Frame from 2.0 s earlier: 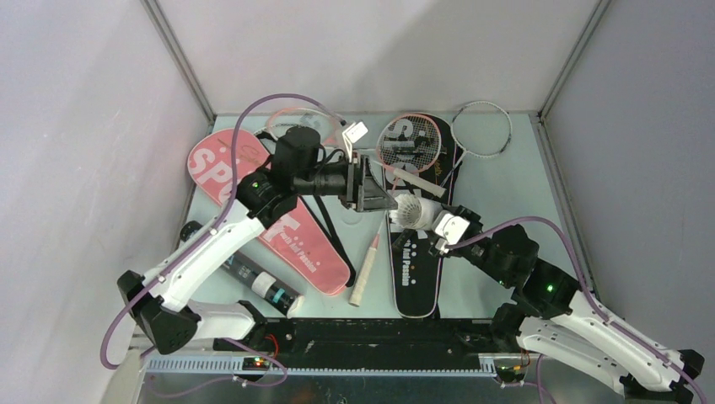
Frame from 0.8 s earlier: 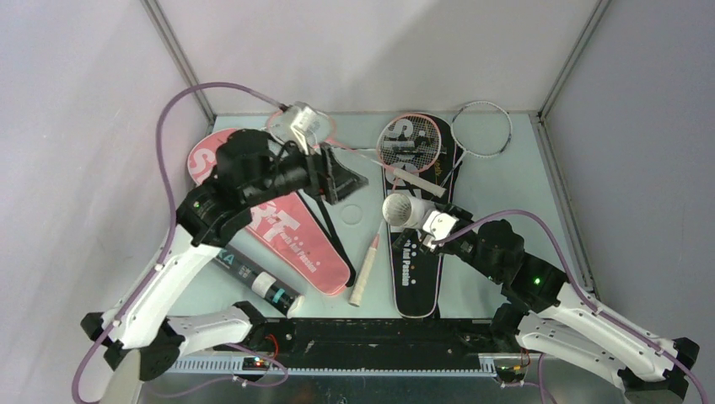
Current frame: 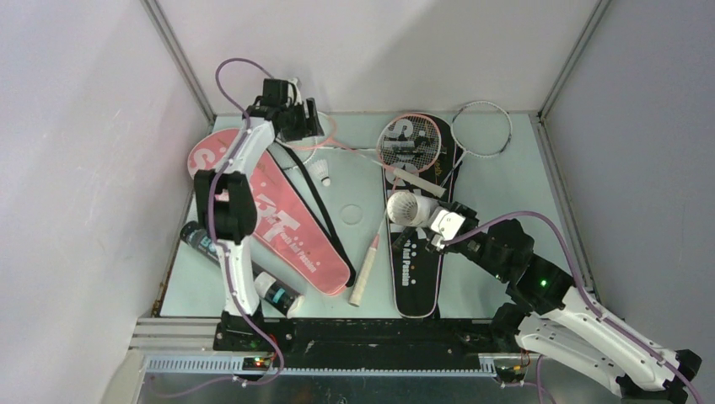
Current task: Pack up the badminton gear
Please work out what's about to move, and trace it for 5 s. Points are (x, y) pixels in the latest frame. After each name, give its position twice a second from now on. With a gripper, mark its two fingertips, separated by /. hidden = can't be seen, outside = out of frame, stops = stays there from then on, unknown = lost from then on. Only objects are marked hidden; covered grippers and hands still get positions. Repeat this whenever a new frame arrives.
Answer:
white shuttlecock tube: (437, 220) (436, 217) (434, 215) (432, 222) (428, 225) stops
white shuttlecock: (404, 209) (404, 205) (403, 201) (400, 205) (395, 206) (391, 203) hidden hidden hidden hidden hidden
white shuttlecock: (321, 172) (318, 176) (317, 179) (330, 164) (348, 163) (370, 177) (388, 196) (388, 204) (389, 209) stops
robot's left gripper: (302, 138)/(322, 133) (310, 153)/(325, 149) (321, 170)/(321, 170) (324, 147)/(324, 147) (345, 144)/(345, 144) (371, 167)/(371, 167) (386, 179)/(395, 192) (364, 168)/(383, 183) (374, 190)/(391, 206) (378, 194)/(395, 209) (358, 186)/(378, 204)
robot's right gripper: (423, 223)/(436, 203) (421, 220)/(434, 200) (420, 219)/(433, 199) (419, 227)/(431, 207) (411, 232)/(424, 212) (410, 230)/(423, 211) (409, 229)/(422, 210) (411, 233)/(423, 213) (410, 235)/(421, 215) (408, 237)/(418, 216) (412, 234)/(424, 214)

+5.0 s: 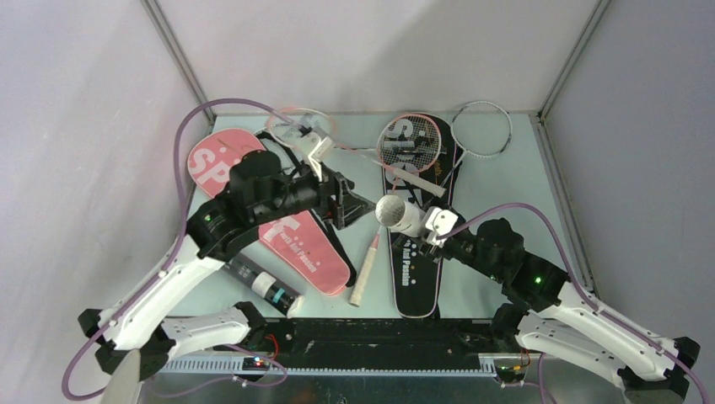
white shuttlecock: (393, 211) (408, 204) (411, 203) (411, 203) (411, 204) (407, 207) (405, 212) (401, 212) (399, 211) hidden hidden
clear round tube lid: hidden (351, 213) (351, 213) (351, 213) (352, 208) (350, 196) (361, 178) (373, 188) (383, 198) (388, 203) (390, 206)
robot's left gripper: (355, 184)/(375, 203) (330, 203)/(350, 208) (330, 204)/(343, 204) (338, 213)/(345, 213) (343, 212)/(343, 212) (345, 195)/(345, 195) (353, 179)/(353, 179) (366, 190)/(366, 190) (375, 198)/(375, 198) (378, 203)/(378, 203) (380, 203)/(380, 203)
robot's right gripper: (413, 234)/(425, 214) (425, 229)/(439, 210) (428, 227)/(443, 208) (427, 227)/(441, 208) (428, 227)/(442, 208) (425, 232)/(439, 212) (426, 235)/(439, 215) (424, 234)/(436, 215) stops

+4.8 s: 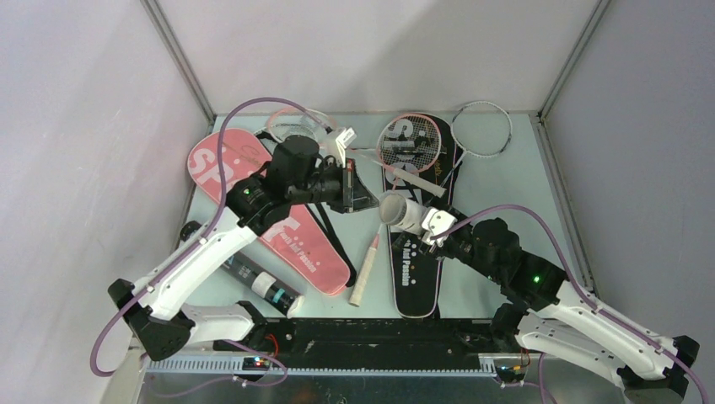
white shuttlecock tube: (428, 225) (427, 226) (427, 227) (426, 227) (426, 228) (424, 229) (423, 230) (423, 234) (423, 238) stops
clear round tube lid: (390, 205) (389, 207) (389, 208) (388, 211) (388, 212) (386, 211) (385, 210) (383, 217) (381, 223) stops
robot's left gripper: (379, 202)/(379, 202) (381, 205)/(381, 205) (378, 204)/(380, 205) (371, 203)/(380, 206) (374, 204)/(380, 207) (389, 212)/(393, 214) (385, 196)/(391, 200) (356, 197)/(364, 210) (373, 230)/(377, 247) (378, 233)/(380, 250) (380, 242)/(380, 242)
robot's right gripper: (420, 232)/(432, 213) (419, 233)/(431, 213) (419, 233)/(430, 214) (419, 234)/(430, 214) (417, 234)/(428, 214) (412, 237)/(423, 216) (406, 234)/(417, 214) (409, 240)/(419, 218) (407, 246)/(415, 224) stops

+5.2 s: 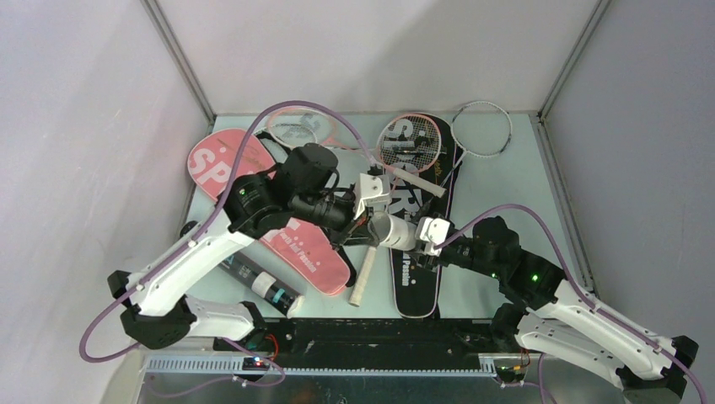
clear round tube lid: (379, 228) (376, 223) (372, 218) (370, 214) (372, 210) stops
robot's left gripper: (379, 242)/(379, 242) (363, 229)/(363, 229) (351, 207)/(351, 207) (365, 209)/(365, 209) (374, 215)/(374, 215) (376, 217)/(376, 217) (379, 219)/(379, 219) (378, 217)/(380, 222) (372, 211)/(378, 223) (365, 196)/(373, 205) (375, 204)/(382, 212)

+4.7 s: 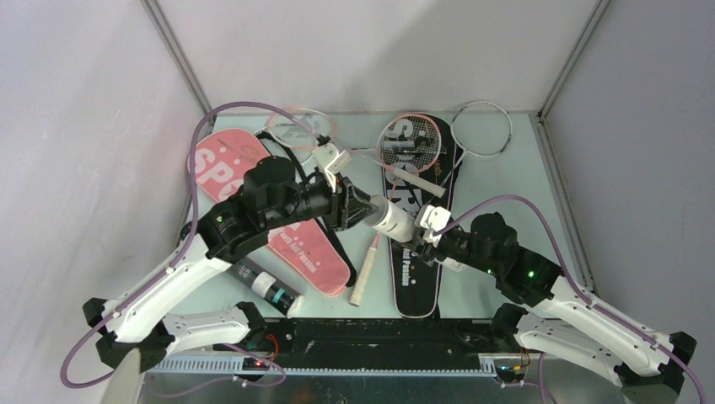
white shuttlecock tube: (420, 237) (420, 237) (423, 232) (422, 233) (421, 232) (419, 229) (419, 231) (420, 232) (420, 223) (430, 214) (450, 211)
clear round tube lid: (375, 211) (377, 212) (378, 218) (377, 219) (375, 205) (376, 195) (375, 193) (375, 192) (382, 187) (396, 183) (416, 159)
robot's left gripper: (370, 197)/(378, 206) (375, 204)/(382, 212) (380, 206)/(386, 214) (381, 208)/(387, 216) (376, 198)/(382, 205) (381, 189)/(386, 196) (382, 186)/(387, 193) (385, 187)/(390, 195) (375, 169)/(385, 180) (301, 145)/(320, 144) (268, 166)/(287, 157)
robot's right gripper: (403, 240)/(412, 219) (405, 241)/(414, 220) (410, 240)/(418, 218) (408, 240)/(416, 218) (404, 235)/(414, 214) (398, 230)/(409, 209) (397, 229)/(408, 209) (396, 230)/(408, 210) (402, 223)/(415, 201) (415, 218)/(429, 197) (430, 200)/(447, 184)

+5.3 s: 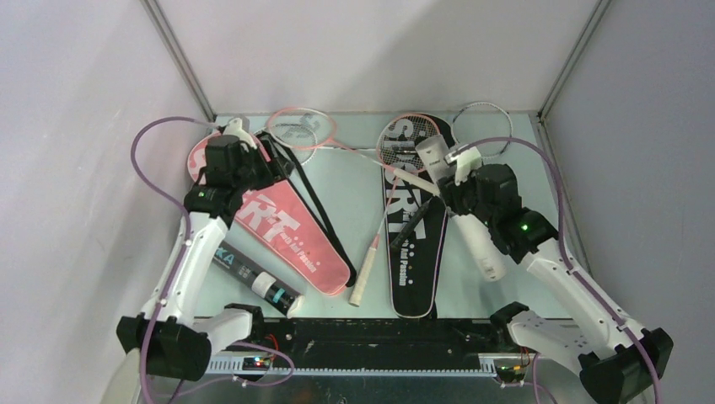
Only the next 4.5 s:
white shuttlecock tube: (463, 209) (491, 209) (501, 232) (490, 229) (482, 227) (486, 229) stops
clear round tube lid: (429, 144) (502, 136) (513, 173) hidden hidden (497, 165) (503, 166) hidden hidden hidden
robot's left gripper: (272, 172)/(292, 164) (265, 192)/(287, 186) (264, 201)/(288, 194) (251, 201)/(269, 189) (267, 172)/(281, 163) (277, 181)/(287, 175) (286, 176)/(286, 176) (283, 167)/(289, 164) (284, 183)/(294, 177) (289, 182)/(289, 182)
robot's right gripper: (443, 193)/(462, 183) (487, 181)/(507, 184) (498, 204)/(527, 215) (449, 160)/(476, 164) (407, 163)/(432, 160) (400, 162)/(425, 156) (392, 168)/(411, 158) (391, 180)/(404, 170) stops

